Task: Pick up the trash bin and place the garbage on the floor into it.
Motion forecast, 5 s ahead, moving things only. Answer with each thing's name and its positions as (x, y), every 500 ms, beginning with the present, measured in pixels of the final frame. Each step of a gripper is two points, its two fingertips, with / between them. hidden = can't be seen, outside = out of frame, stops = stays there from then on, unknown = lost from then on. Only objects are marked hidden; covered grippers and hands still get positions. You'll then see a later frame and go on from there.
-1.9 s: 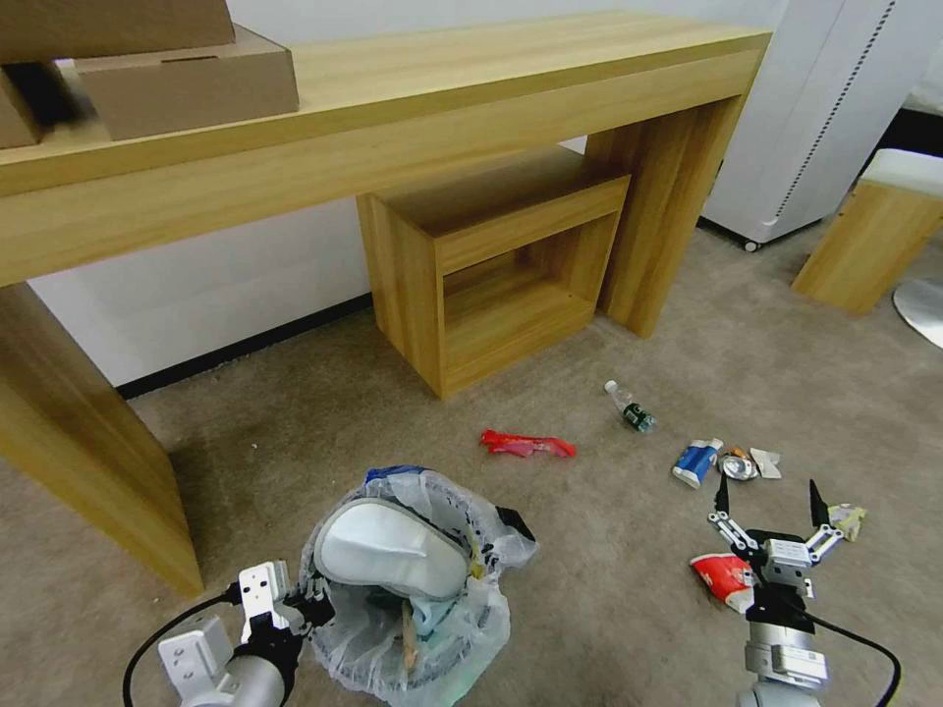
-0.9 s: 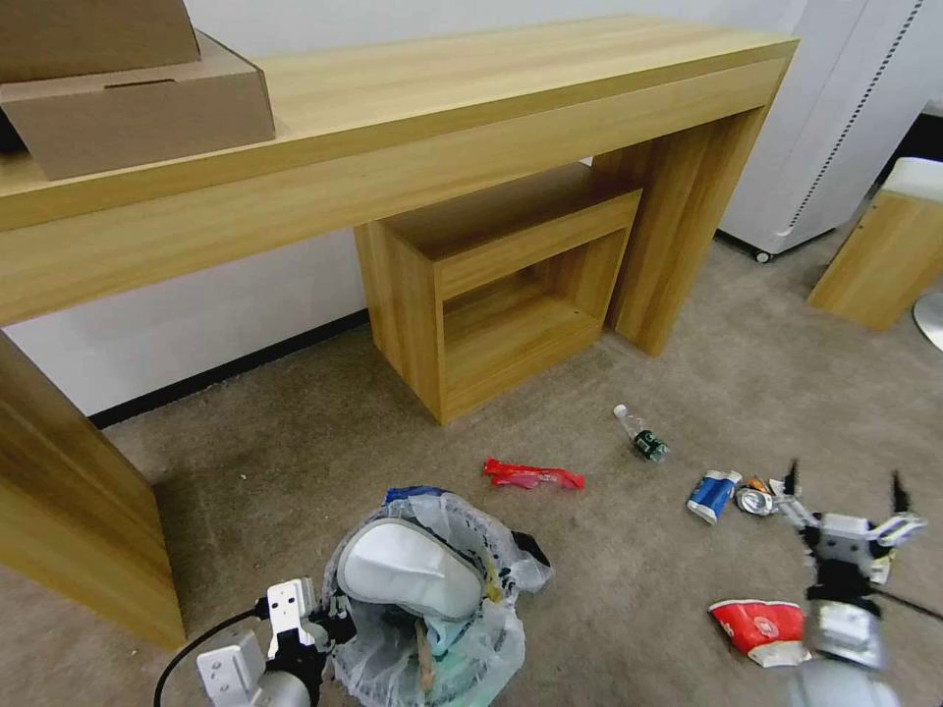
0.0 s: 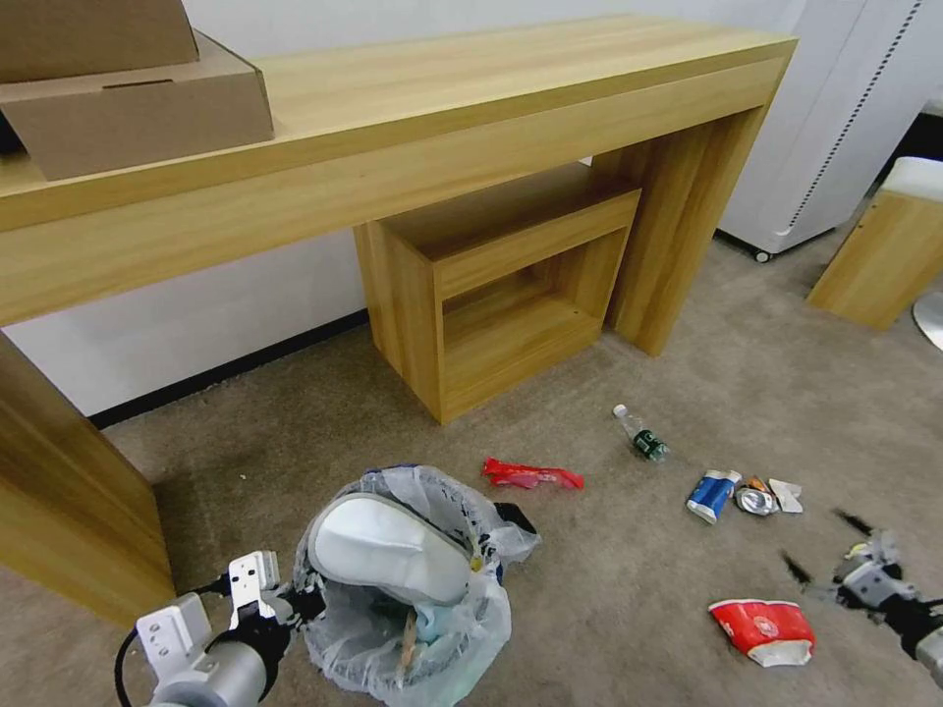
trash bin with plastic liner: (410, 582) (403, 583) (390, 581) (392, 584) (399, 588) (405, 594) (409, 599) (411, 601) (414, 606) stops
crushed red paper cup: (763, 630) (763, 630) (761, 629) (763, 628) (766, 627) (768, 626) (767, 626) (764, 625) (763, 620) (775, 610) (776, 595)
robot's left gripper: (328, 565)/(328, 565) (324, 568)/(324, 568) (308, 571)/(308, 571) (311, 574)/(311, 574) (316, 579)/(316, 579) (322, 585)/(322, 585) (326, 588)/(326, 588) (329, 591)/(329, 591) (333, 595)/(333, 595) stops
robot's right gripper: (841, 511)/(785, 552) (755, 568)/(730, 625) (766, 614)/(745, 672) (774, 602)/(749, 654) (802, 617)/(771, 666) (803, 624)/(770, 672) (801, 619)/(766, 664) (795, 619)/(760, 663) (788, 618)/(757, 656) (774, 612)/(758, 631) (759, 604)/(759, 605)

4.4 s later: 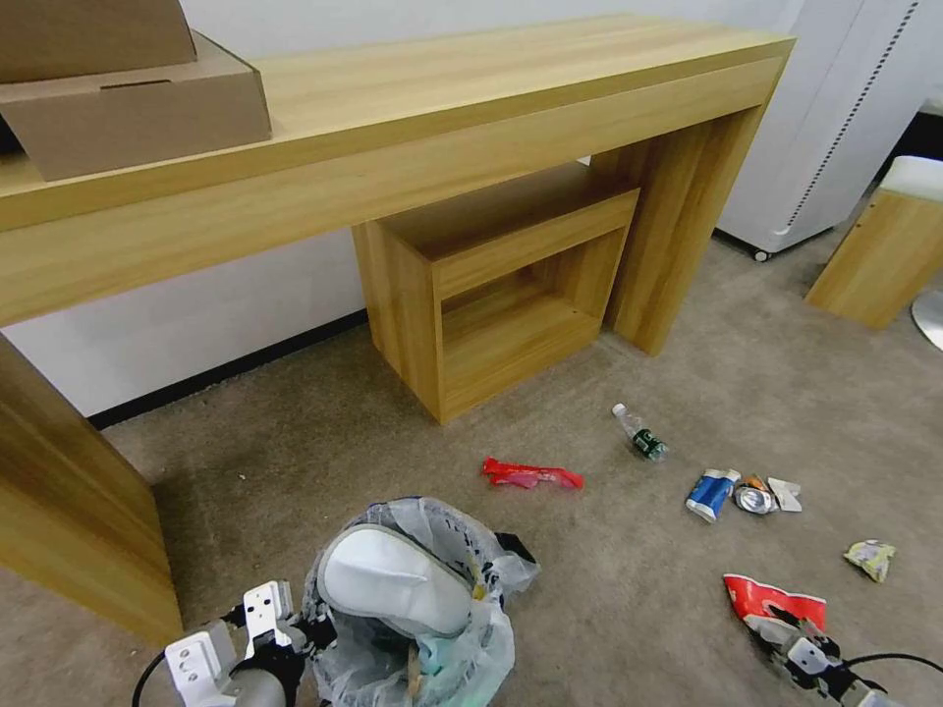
trash bin with plastic liner: (414, 607) (417, 608) (415, 601) (411, 595) (405, 591) (404, 591) (407, 594) (404, 594) (401, 594) (396, 588) (388, 577)
crushed red paper cup: (775, 611) (774, 604) (788, 557) (744, 498) (611, 422) (517, 411) (447, 444) (406, 493) (389, 520) (376, 533) (368, 548)
robot's left gripper: (333, 596)/(333, 596) (335, 597)/(336, 597) (330, 586)/(330, 586) (330, 584)/(330, 583) (327, 576)/(327, 576) (329, 578)/(329, 578) (333, 582)/(333, 582) (327, 580)/(327, 580) (326, 583)/(326, 582) (324, 586)/(325, 586) (320, 580)/(320, 580)
robot's right gripper: (778, 612)/(757, 637) (761, 609)/(761, 610) (763, 583)/(763, 583) (769, 448)/(768, 448) (598, 384)/(597, 384) (521, 444)/(521, 444) (448, 456)/(448, 457) (398, 506)/(398, 506) (383, 533)/(383, 533) (384, 517)/(373, 548) (379, 503)/(358, 568)

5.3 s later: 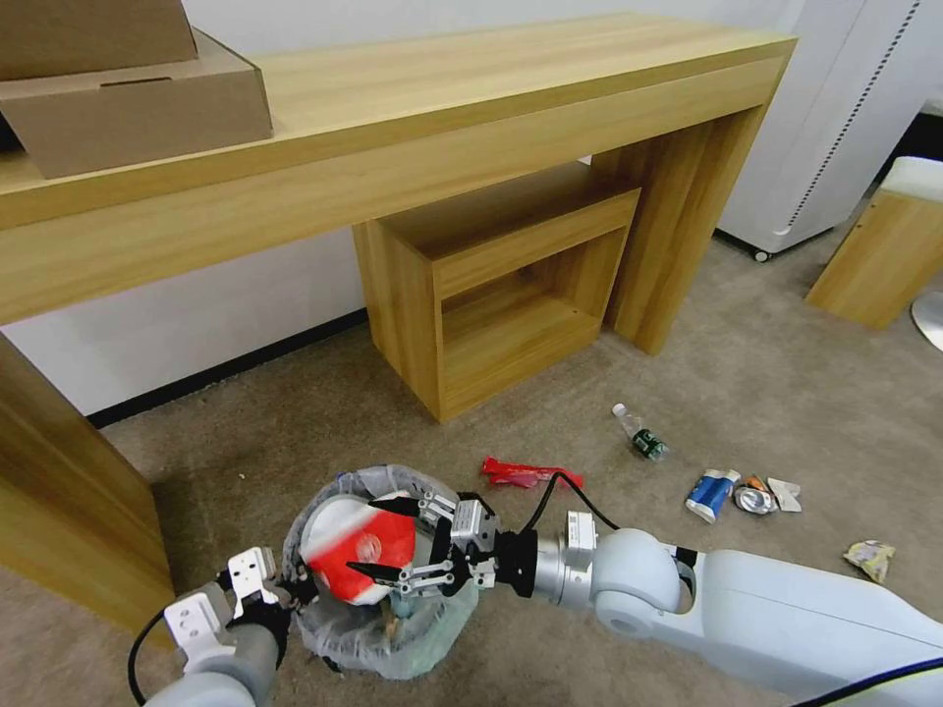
trash bin with plastic liner: (383, 570) (379, 567) (386, 567) (386, 558) (381, 553) (376, 558) (376, 571) (373, 582) (373, 588) (373, 594) (376, 601)
crushed red paper cup: (362, 557) (379, 595) (385, 595) (384, 587) (379, 583) (374, 589) (373, 600) (370, 609) (368, 615) (367, 621) (370, 630)
robot's left gripper: (310, 560)/(310, 560) (304, 554)/(304, 553) (313, 550)/(313, 550) (312, 528)/(312, 528) (307, 535)/(307, 535) (298, 547)/(298, 547) (299, 555)/(299, 555) (297, 568)/(297, 568) (296, 576)/(297, 576) (299, 580)/(299, 580) (300, 583)/(300, 583)
robot's right gripper: (375, 504)/(355, 564) (411, 445)/(383, 502) (581, 366)/(530, 402) (689, 355)/(623, 370) (772, 362)/(690, 365) (721, 366)/(656, 388) (669, 361)/(622, 391) (614, 404)/(582, 437) (567, 428)/(538, 461) (547, 431)/(518, 464) (558, 443)/(529, 475)

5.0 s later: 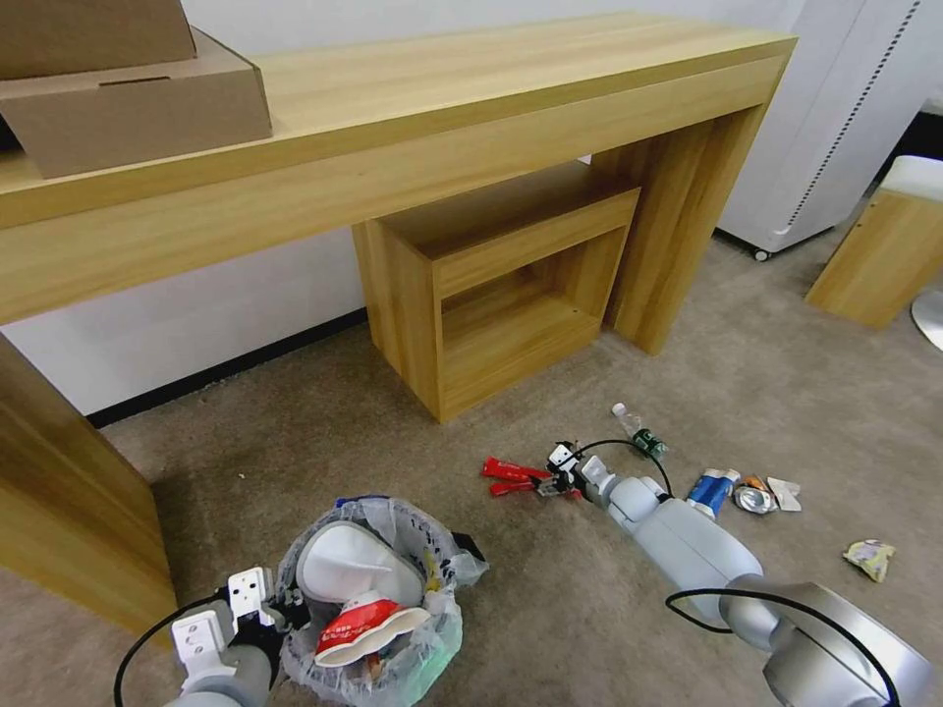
trash bin with plastic liner: (376, 601) (382, 607) (387, 611) (390, 612) (390, 613) (388, 610) (391, 610) stops
crushed red paper cup: (370, 630) (376, 638) (379, 643) (382, 646) (383, 645) (381, 643) (384, 642) stops
red plastic wrapper: (528, 480) (525, 483) (521, 484) (520, 485) (517, 485) (520, 476) (522, 474) (522, 476) (520, 476) (514, 477) (497, 483)
robot's left gripper: (300, 583)/(300, 583) (306, 589)/(306, 589) (309, 593)/(310, 593) (313, 595)/(313, 595) (315, 595)/(315, 595) (314, 597)/(314, 597) (314, 592)/(315, 592) (315, 593)/(316, 593) stops
robot's right gripper: (558, 443)/(529, 475) (543, 449)/(515, 482) (532, 459)/(504, 492) (530, 465)/(501, 497) (514, 472)/(496, 494) (508, 461)/(503, 466) (506, 457)/(502, 461) (504, 460)/(503, 460) (503, 462)/(503, 462) (497, 455)/(496, 455) (491, 462)/(491, 462)

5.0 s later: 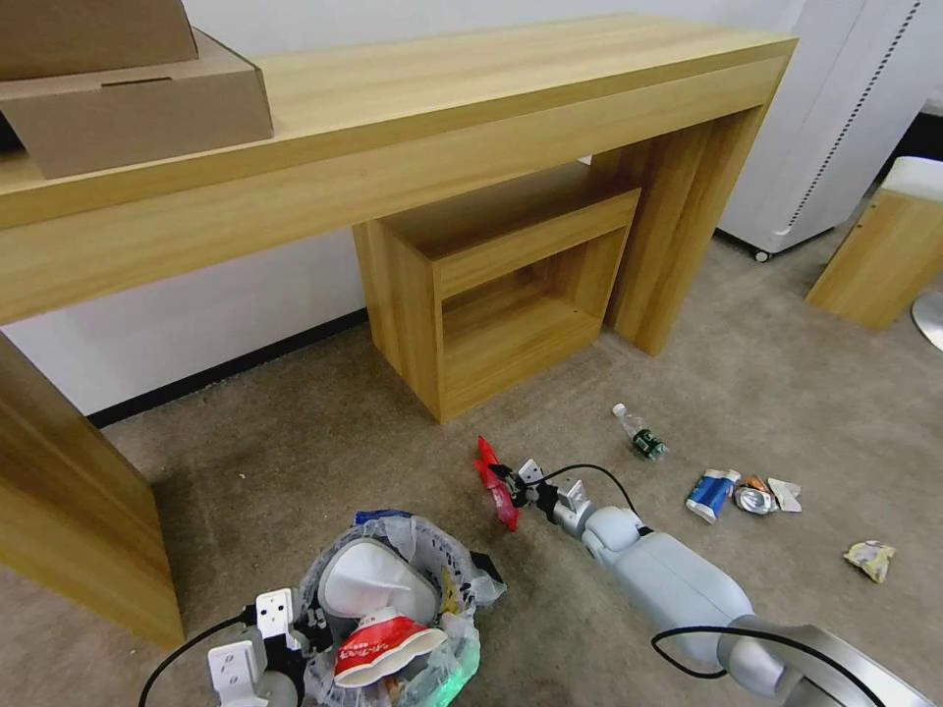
crushed red paper cup: (387, 648) (390, 648) (393, 651) (396, 652) (398, 652) (400, 652) (402, 652) stops
red plastic wrapper: (497, 483) (474, 498) (488, 493) stops
robot's left gripper: (319, 599)/(319, 599) (321, 599)/(321, 599) (324, 605)/(324, 605) (325, 609)/(325, 609) (326, 608)/(326, 608) (327, 609)/(327, 609) (327, 612)/(328, 612) (329, 619)/(330, 618) (328, 622)/(328, 622) stops
robot's right gripper: (491, 462)/(491, 462) (493, 442)/(493, 442) (508, 427)/(508, 427) (525, 449)/(518, 455) (546, 462)/(518, 482) (537, 476)/(499, 497) (515, 481)/(476, 500) (500, 483)/(461, 500) (507, 489)/(468, 506) (508, 496)/(469, 513) (499, 506)/(471, 518)

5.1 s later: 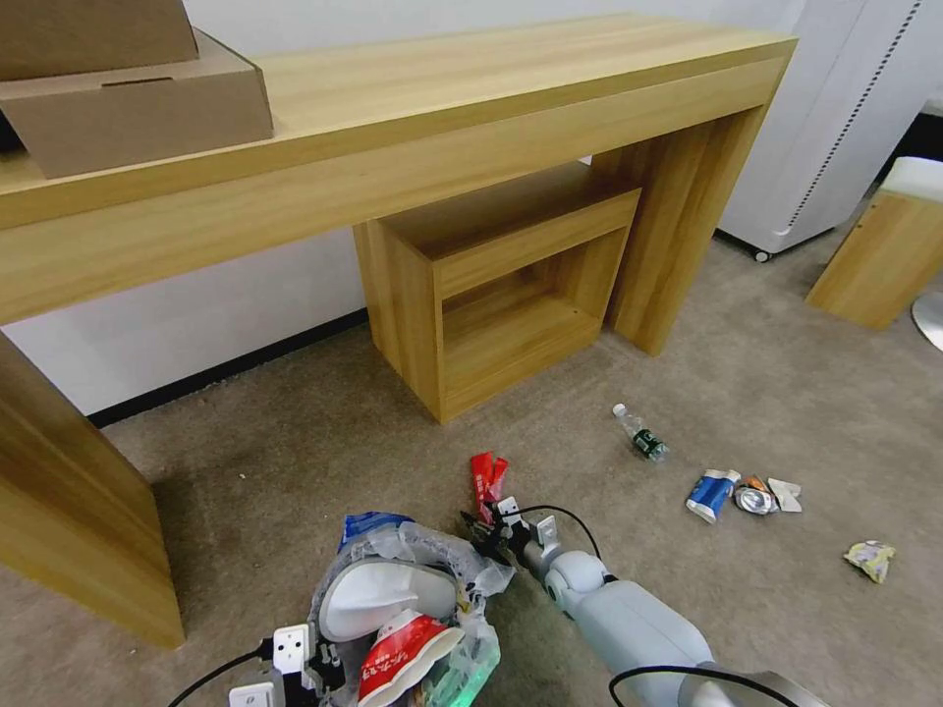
trash bin with plastic liner: (405, 622) (408, 623) (410, 623) (410, 622) (412, 619) (412, 617) (404, 613) (397, 610) (385, 604) (372, 607) (368, 607)
crushed red paper cup: (407, 658) (408, 661) (410, 662) (409, 663) (404, 665) (399, 666) (393, 658) (386, 650) (380, 641) (366, 646) (362, 645)
red plastic wrapper: (488, 493) (488, 493) (488, 488) (488, 473) (488, 435) (481, 414) (446, 458) (411, 502) (373, 531) (380, 555) (383, 557)
robot's left gripper: (329, 628)/(329, 628) (331, 633)/(331, 633) (331, 636)/(331, 636) (333, 637)/(333, 637) (332, 634)/(332, 634) (330, 622)/(330, 622) (333, 618)/(333, 618) (327, 610)/(327, 610) (316, 603)/(316, 603) (317, 596)/(317, 596) (306, 598)/(306, 598)
robot's right gripper: (495, 507)/(473, 517) (475, 510)/(474, 511) (476, 496)/(476, 496) (477, 491)/(477, 491) (478, 476)/(478, 476) (503, 444)/(503, 444) (486, 401)/(486, 401) (425, 436)/(425, 436) (418, 469)/(418, 470) (374, 538)/(374, 539) (378, 575)/(371, 588)

